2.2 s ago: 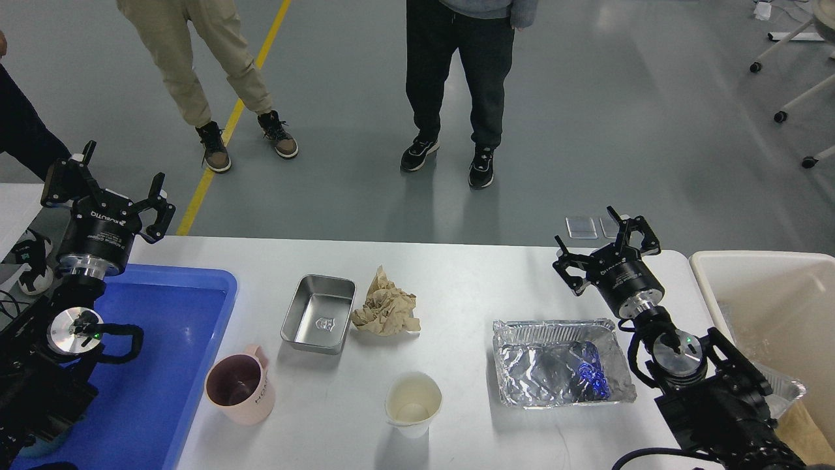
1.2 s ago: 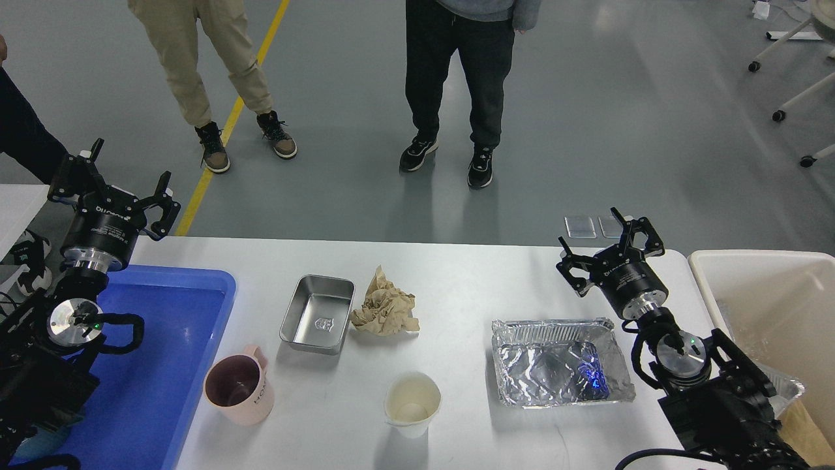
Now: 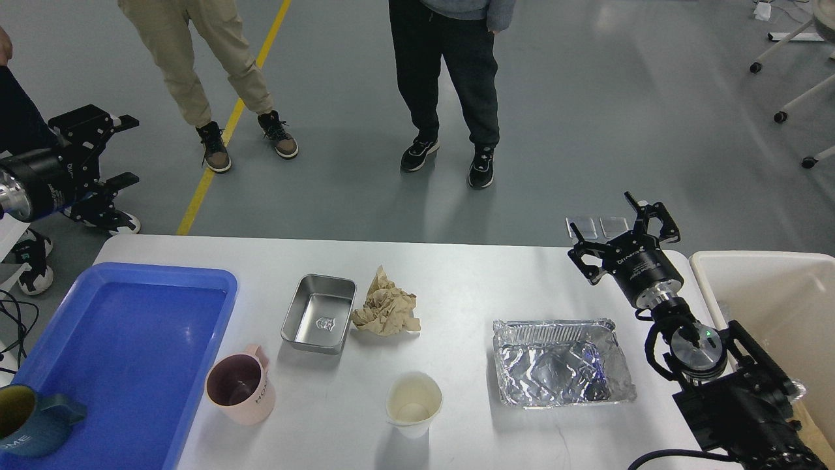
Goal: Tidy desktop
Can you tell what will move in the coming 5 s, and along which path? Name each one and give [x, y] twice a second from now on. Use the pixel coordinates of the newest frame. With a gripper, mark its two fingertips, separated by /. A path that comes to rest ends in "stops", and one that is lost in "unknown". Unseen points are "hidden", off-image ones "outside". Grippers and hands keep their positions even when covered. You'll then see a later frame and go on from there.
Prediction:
robot's left gripper: [138, 125]/[131, 175] [90, 239]/[39, 263] outside [110, 274]/[50, 286] [195, 323]/[142, 329] [237, 344]/[187, 347] [243, 351]/[193, 352] [236, 367]/[184, 368] [242, 383]/[191, 382] [240, 380]/[189, 380] [242, 391]/[197, 390]
robot's right gripper: [624, 189]/[575, 217] [650, 185]/[600, 215] [659, 188]/[609, 218] [660, 190]/[610, 221] [682, 188]/[631, 219] [689, 194]/[638, 225] [699, 192]/[648, 224] [697, 192]/[646, 224] [698, 192]/[647, 225] [698, 196]/[647, 228] [698, 200]/[647, 232]

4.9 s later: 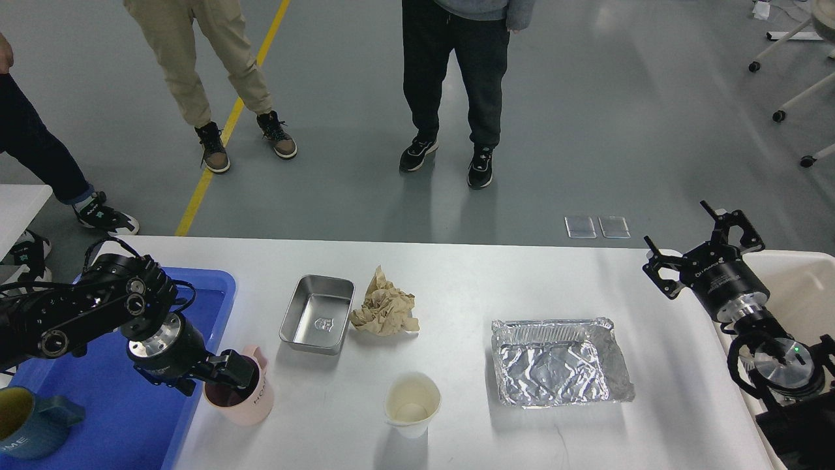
pink mug: [240, 386] [238, 390] [236, 396] [243, 360] [246, 300] [210, 170] [166, 172] [116, 251] [155, 306] [141, 334] [115, 386]
robot's left gripper: [245, 390]/[196, 388] [219, 392]/[209, 392] [215, 398]/[215, 398] [228, 372]/[228, 372] [226, 296]/[226, 296] [196, 180]/[196, 180] [149, 214]/[149, 214] [56, 276]/[56, 276] [145, 323]/[145, 323] [112, 327]/[112, 327] [90, 393]/[90, 393]
robot's right gripper: [698, 199]/[647, 231] [697, 201]/[647, 233] [697, 205]/[647, 237] [697, 205]/[647, 237] [701, 206]/[651, 239] [713, 204]/[662, 237] [713, 195]/[662, 229] [710, 183]/[658, 217] stops

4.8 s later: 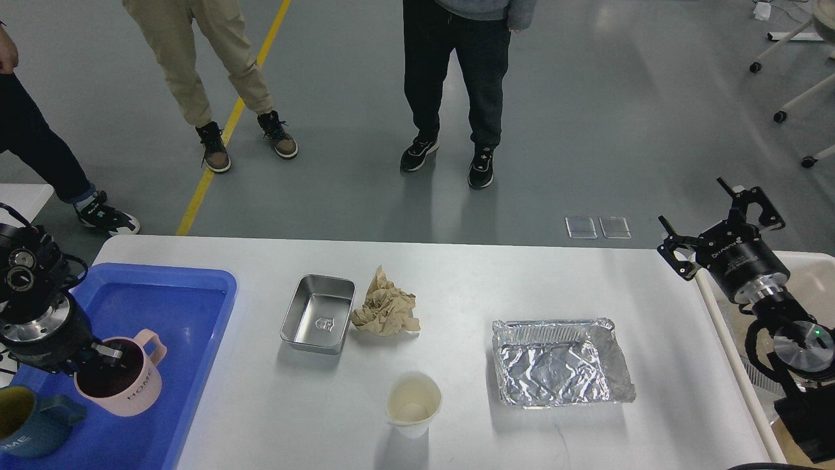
pink mug: [120, 375] [106, 409] [106, 417] [105, 428] [114, 417] [115, 416] [115, 429] stops
robot's left gripper: [95, 376]/[95, 376] [76, 413]/[76, 413] [79, 419]/[79, 419] [77, 435]/[77, 435] [88, 420]/[88, 420] [90, 421]/[87, 421] [94, 431]/[80, 431] [99, 409]/[56, 410] [100, 359]/[41, 363] [157, 239]/[109, 265] [177, 130]/[158, 179]

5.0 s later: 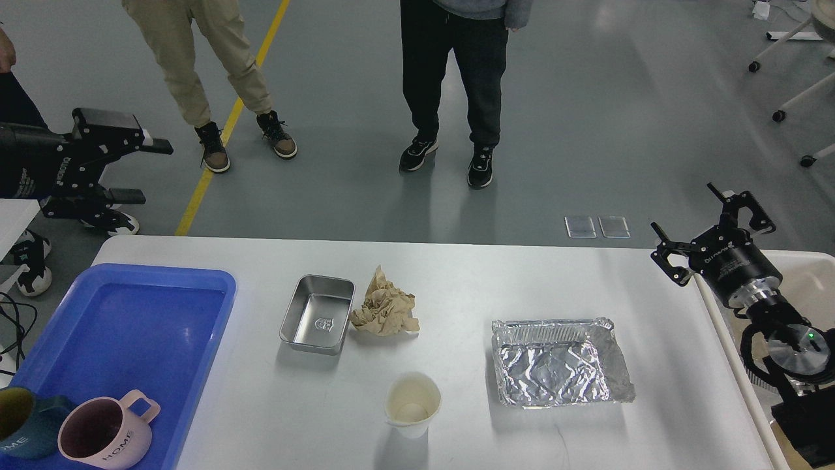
robot's left gripper: [177, 130]/[158, 179] [185, 86]/[206, 146] [170, 179]/[167, 231] [38, 223]/[8, 274] [72, 261]/[27, 302] [202, 276]/[156, 301] [254, 307]/[208, 329] [278, 313]/[234, 335] [286, 317]/[242, 338] [306, 316]/[264, 339] [313, 318]/[274, 339]
robot's right gripper: [706, 181]/[656, 217] [706, 187]/[656, 223] [702, 190]/[653, 225] [705, 187]/[655, 223] [702, 189]/[652, 224] [704, 197]/[654, 232] [692, 193]/[643, 227] [684, 194]/[635, 228] stops

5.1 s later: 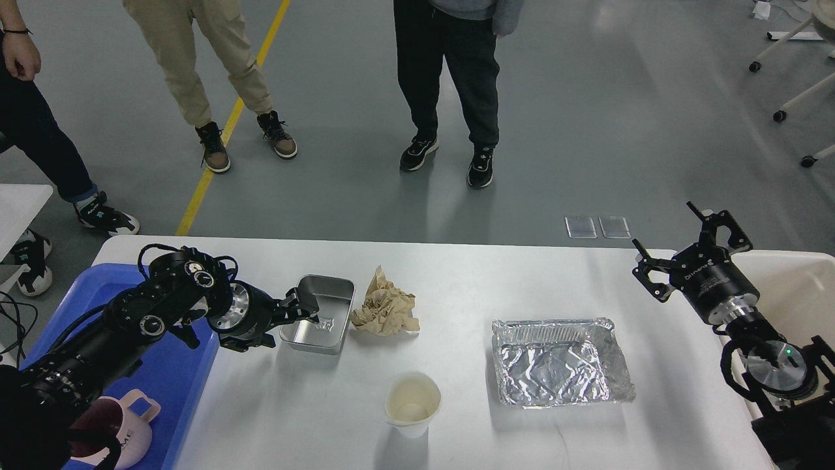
small steel tray: [318, 315] [318, 315] [319, 321] [298, 314] [240, 236] [190, 172] [153, 202] [105, 251] [98, 287] [114, 303] [130, 319]
robot's left gripper: [312, 319]/[275, 339] [296, 336]/[287, 340] [282, 339]/[282, 339] [253, 331]/[253, 331] [200, 268]/[200, 268] [160, 213]/[160, 213] [54, 259]/[54, 259] [5, 303]/[5, 303] [70, 326]/[70, 326] [83, 344]/[83, 344] [98, 356]/[98, 356]
robot's right gripper: [684, 199]/[636, 234] [684, 201]/[635, 235] [683, 202]/[635, 236] [683, 202]/[634, 236] [683, 202]/[634, 236] [683, 202]/[635, 236] [681, 202]/[633, 236] [672, 203]/[624, 237] [656, 208]/[610, 242] [655, 201]/[608, 235] [655, 201]/[608, 235]

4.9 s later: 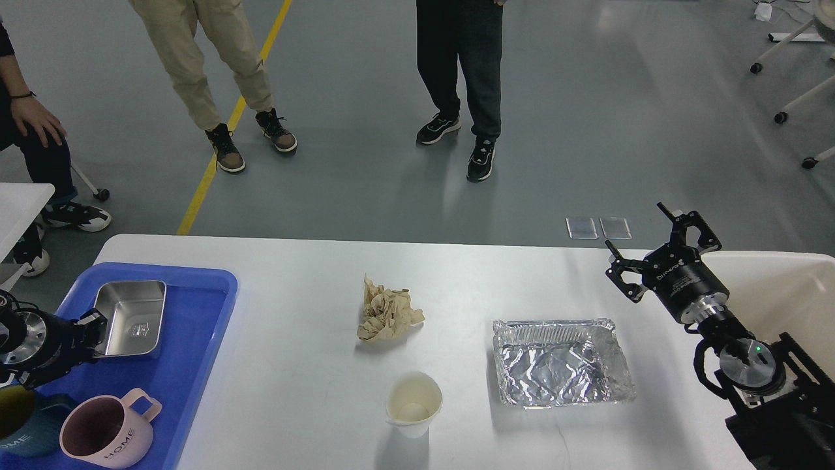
small steel tray: [128, 319] [141, 320] stops
robot's left gripper: [94, 356]/[94, 356] [109, 347]/[101, 355] [123, 338]/[91, 366] [109, 282]/[69, 319] [109, 228]/[75, 275] [153, 155]/[135, 207] [198, 91]/[239, 141] [251, 168]/[296, 200] [268, 188]/[312, 216] [216, 171]/[269, 189] [244, 188]/[293, 208]
robot's right gripper: [655, 201]/[608, 235] [655, 198]/[608, 232] [655, 199]/[608, 233] [654, 194]/[607, 229] [655, 189]/[608, 224] [656, 188]/[608, 223] [654, 185]/[607, 221] [655, 182]/[607, 218] [646, 177]/[596, 211] [657, 163]/[601, 194] [662, 165]/[607, 197]

